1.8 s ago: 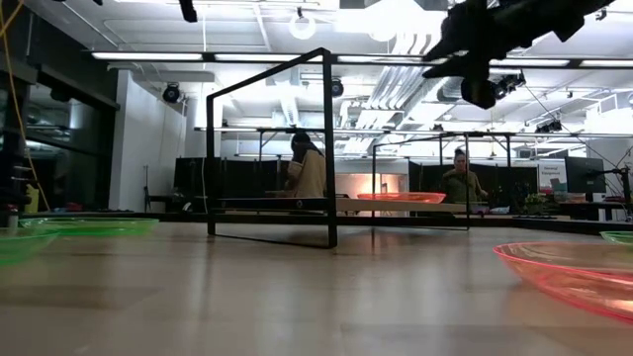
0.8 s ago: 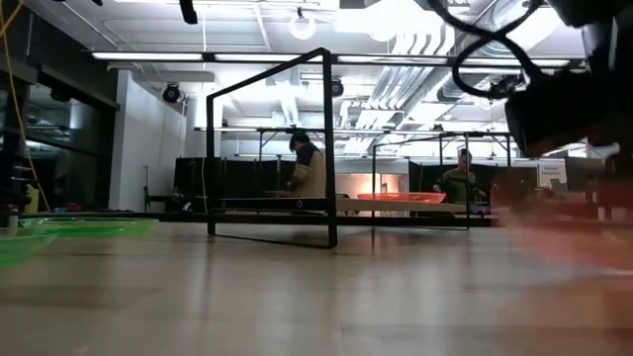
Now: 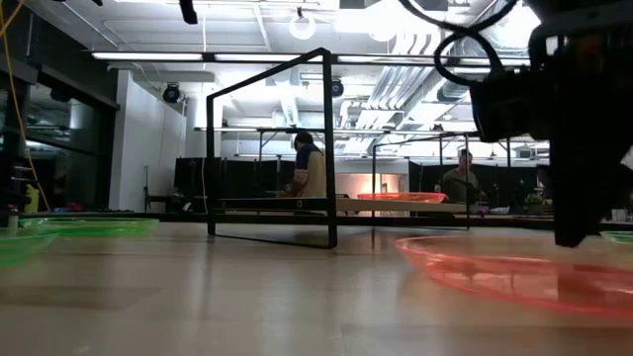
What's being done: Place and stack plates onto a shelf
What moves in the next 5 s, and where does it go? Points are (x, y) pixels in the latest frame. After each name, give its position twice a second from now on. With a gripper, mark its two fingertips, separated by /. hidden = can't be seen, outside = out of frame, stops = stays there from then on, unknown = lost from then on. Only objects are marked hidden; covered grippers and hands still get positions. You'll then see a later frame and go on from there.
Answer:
translucent red plate: (542, 273) (546, 273) (546, 273) (552, 272) (579, 232) (529, 55) (475, 93) (423, 105) (421, 147) (415, 172) (405, 182)
robot's right gripper: (560, 220)/(563, 243) (559, 194)/(558, 212) (575, 246)/(571, 260) (575, 257)/(575, 258) (582, 195)/(582, 196) (509, 96)/(509, 96) (458, 101)/(458, 101) (460, 112)/(460, 112) (465, 143)/(465, 143) (460, 168)/(460, 168) (446, 177)/(447, 179)

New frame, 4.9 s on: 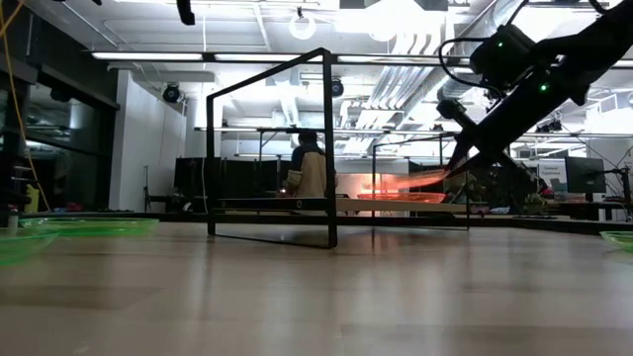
translucent red plate: (405, 181) (402, 188) (399, 195) stops
translucent green plate: (89, 226) (89, 226) (89, 226) (89, 226) (89, 226) (89, 226) (89, 226) (89, 226) (89, 226) (90, 222) (107, 181)
robot's left gripper: outside outside outside outside (240, 1)/outside (150, 99)/(157, 85) (112, 176)/(121, 176) (115, 210)/(123, 217) (100, 225)/(108, 232) (106, 230)/(107, 230) (132, 154)/(132, 154)
robot's right gripper: (446, 174)/(446, 175) (433, 169)/(448, 184) (427, 159)/(446, 173) (423, 120)/(437, 137) (440, 61)/(447, 85) (441, 66)/(449, 90) (442, 69)/(450, 92) stops

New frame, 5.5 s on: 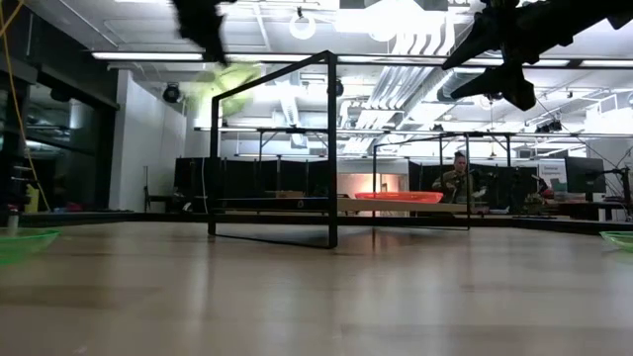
translucent green plate: (223, 89) (289, 112) (330, 138) (333, 139) (330, 154) (329, 174) (328, 189) stops
robot's left gripper: (227, 66)/(227, 66) (304, 71)/(304, 71) (315, 106)/(315, 106) (320, 106)/(320, 106) (321, 119)/(321, 119) (320, 128)/(320, 126) (321, 132)/(321, 127) (328, 35)/(329, 27) outside outside outside
robot's right gripper: (443, 71)/(452, 95) (443, 72)/(452, 95) (442, 74)/(451, 96) (442, 74)/(451, 96) (442, 74)/(451, 96) (442, 74)/(451, 96) (441, 72)/(451, 95) (439, 71)/(448, 93) (441, 71)/(449, 95) (451, 72)/(457, 98) (457, 73)/(463, 99)

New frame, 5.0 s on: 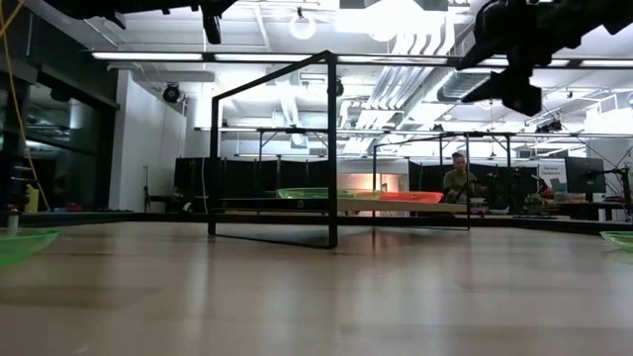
translucent green plate: (629, 240) (629, 240) (628, 241) (618, 244) (590, 245) (563, 246) (546, 243) (532, 240) (526, 243) (526, 248) (525, 248)
robot's right gripper: (457, 73)/(463, 99) (611, 180)/(619, 189) outside outside (516, 205)/(526, 216) (587, 214)/(599, 223) (575, 237)/(589, 249) (580, 242)/(581, 243) (587, 174)/(587, 174) (542, 191)/(554, 206) (510, 211)/(531, 237)

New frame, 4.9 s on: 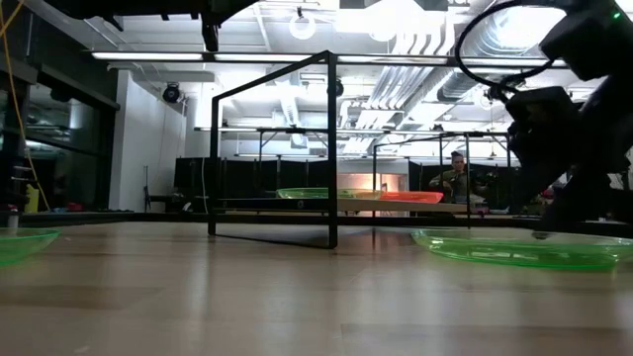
translucent green plate: (526, 248) (521, 249) (517, 240) (509, 172) (435, 36) (383, 32) (364, 99) (375, 131) (378, 145) (359, 166) (339, 182)
robot's left gripper: outside outside (261, 8)/outside (261, 8)/outside outside outside outside outside outside outside outside
robot's right gripper: (513, 209)/(535, 234) (521, 234)/(543, 260) (556, 268)/(558, 270) (540, 174)/(540, 174) (458, 91)/(458, 91) (399, 71)/(399, 71) (405, 117)/(405, 117) (412, 137)/(412, 137) (425, 134)/(425, 134) (403, 151)/(403, 151) (384, 170)/(384, 170)

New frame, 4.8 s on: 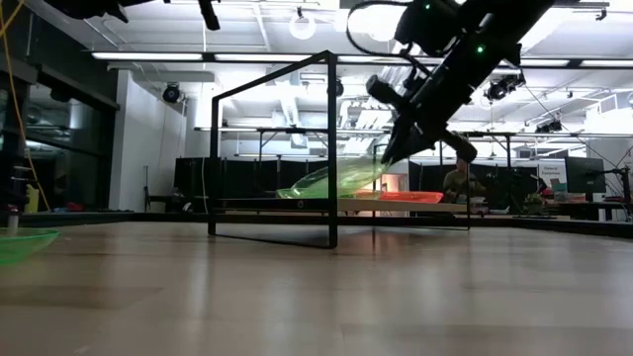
translucent green plate: (339, 179) (334, 187) (328, 192) stops
robot's left gripper: outside outside outside outside outside outside outside outside outside (127, 40)/(114, 27) (105, 168)/(67, 158)
robot's right gripper: (385, 162)/(385, 162) (375, 167)/(384, 173) (381, 132)/(404, 149) (442, 75)/(456, 96) (448, 47)/(458, 74) outside outside outside outside outside outside/(463, 10)

